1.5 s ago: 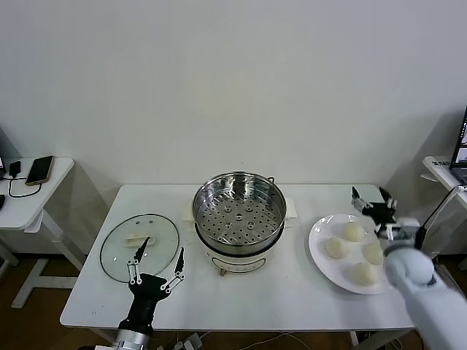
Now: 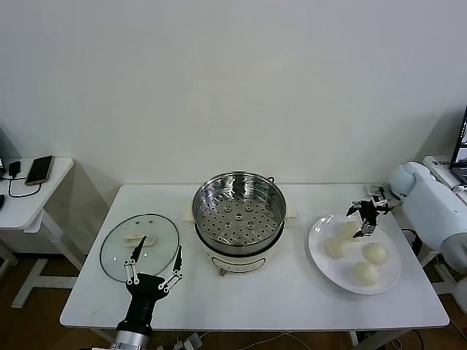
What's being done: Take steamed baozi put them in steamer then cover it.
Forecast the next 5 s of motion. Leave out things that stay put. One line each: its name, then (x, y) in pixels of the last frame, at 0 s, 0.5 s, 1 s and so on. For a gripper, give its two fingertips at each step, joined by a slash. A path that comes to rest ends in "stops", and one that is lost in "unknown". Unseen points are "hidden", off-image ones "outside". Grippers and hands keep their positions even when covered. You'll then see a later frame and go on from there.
white baozi: (353, 232) (353, 232) (344, 218) (307, 169) (284, 178) (260, 188) (236, 197) stops
robot's right gripper: (351, 217)/(358, 239) (351, 222)/(358, 242) (345, 205)/(353, 221) (288, 162)/(304, 175) (244, 178)/(264, 183) (232, 193)/(251, 196) (227, 194)/(252, 199) (259, 168)/(282, 183) (328, 192)/(341, 215) (340, 224)/(349, 247) (335, 234)/(343, 257)

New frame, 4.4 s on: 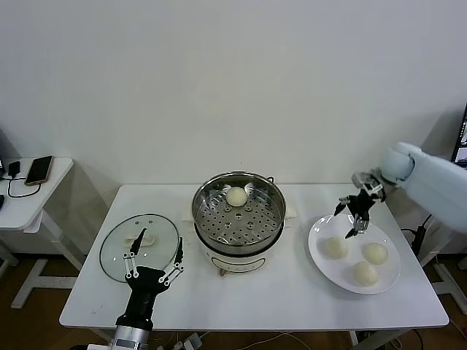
white baozi: (336, 247) (336, 247) (336, 246) (325, 216) (286, 194) (238, 199) (219, 213) (216, 217) stops
robot's right gripper: (339, 220)/(349, 243) (336, 233)/(345, 256) (333, 238)/(340, 256) (325, 210)/(334, 227) (276, 179)/(287, 196) (229, 195)/(239, 212) (215, 207)/(223, 224) (214, 204)/(223, 226) (258, 177)/(271, 199) (337, 203)/(353, 226) (356, 246)/(374, 269)

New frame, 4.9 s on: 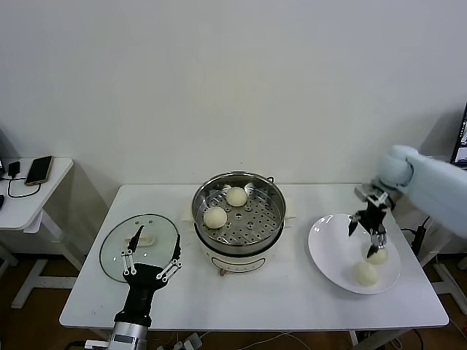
white baozi: (365, 273) (365, 273) (365, 273) (358, 253) (309, 195) (260, 198) (246, 228) (243, 236) stops
robot's right gripper: (354, 240)/(372, 263) (358, 258)/(376, 281) (358, 263)/(374, 285) (350, 239)/(364, 257) (290, 179)/(309, 194) (245, 204)/(269, 209) (236, 233)/(260, 231) (232, 237)/(260, 233) (254, 188)/(282, 197) (344, 182)/(359, 205) (375, 224)/(386, 248)

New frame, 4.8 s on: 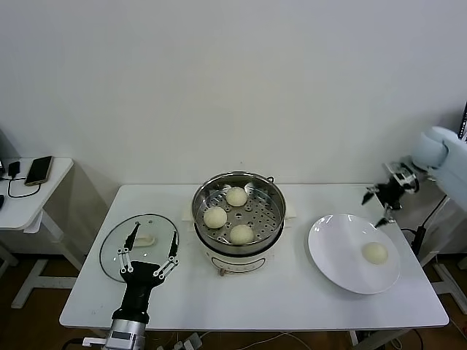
white baozi: (375, 253) (375, 249) (375, 245) (374, 241) (328, 203) (283, 193) (263, 203) (261, 209) (263, 212) stops
robot's left gripper: (136, 224)/(175, 232) (136, 226)/(174, 233) (133, 225)/(172, 232) (136, 224)/(175, 232) (137, 223)/(175, 230) (136, 223)/(174, 230) (136, 223)/(175, 230) (135, 223)/(174, 230) (134, 223)/(173, 230) (129, 221)/(168, 228) (120, 213)/(159, 222)
robot's right gripper: (369, 208)/(381, 232) (377, 238)/(387, 262) (373, 243)/(383, 266) (371, 231)/(379, 250) (322, 186)/(333, 204) (274, 184)/(286, 202) (258, 198)/(269, 215) (258, 202)/(269, 219) (259, 202)/(272, 222) (239, 180)/(251, 204) (248, 109)/(237, 138)

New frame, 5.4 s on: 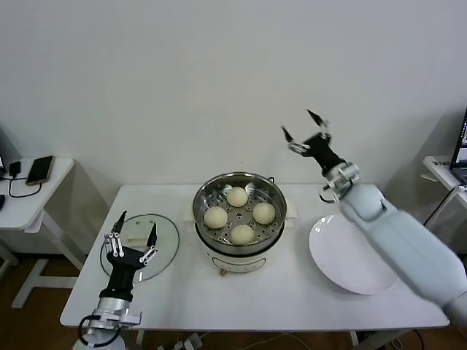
glass lid with white handle: (139, 248) (139, 248) (139, 248) (139, 248) (139, 248) (137, 247) (142, 223) (149, 192) (213, 196) (236, 202) (239, 205)
robot's left gripper: (124, 211)/(155, 223) (135, 227)/(148, 243) (137, 229)/(143, 245) (136, 221)/(142, 237) (138, 216)/(143, 232) (138, 220)/(140, 227) (124, 204)/(125, 207) (140, 162)/(143, 164) (213, 166)/(214, 169) (236, 172)/(237, 175) (241, 174)/(242, 178)
robot's right gripper: (316, 112)/(289, 128) (373, 164)/(342, 167) (393, 198)/(361, 197) (398, 209)/(366, 206) (400, 212)/(367, 210) (400, 210)/(367, 208) (398, 210)/(366, 207) (400, 207)/(368, 204) (403, 209)/(370, 205) (396, 211)/(365, 207) (395, 213)/(364, 209)

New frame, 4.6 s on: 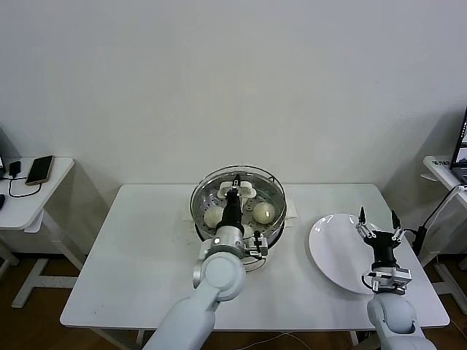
robot's left gripper: (238, 173)/(239, 176) (242, 175)/(242, 178) (242, 179)/(242, 182) (244, 179)/(244, 182) (244, 177)/(244, 186) (243, 174)/(244, 195) (224, 181)/(231, 204) (158, 190)/(185, 207) (131, 205)/(162, 214) (125, 210)/(156, 216) unknown
robot's right gripper: (396, 212)/(364, 208) (394, 213)/(363, 209) (394, 213)/(363, 210) (394, 213)/(363, 209) (392, 213)/(362, 209) (391, 211)/(360, 208) (391, 214)/(360, 211) (384, 227)/(354, 223) (370, 236)/(342, 232) (368, 235)/(340, 232) unknown

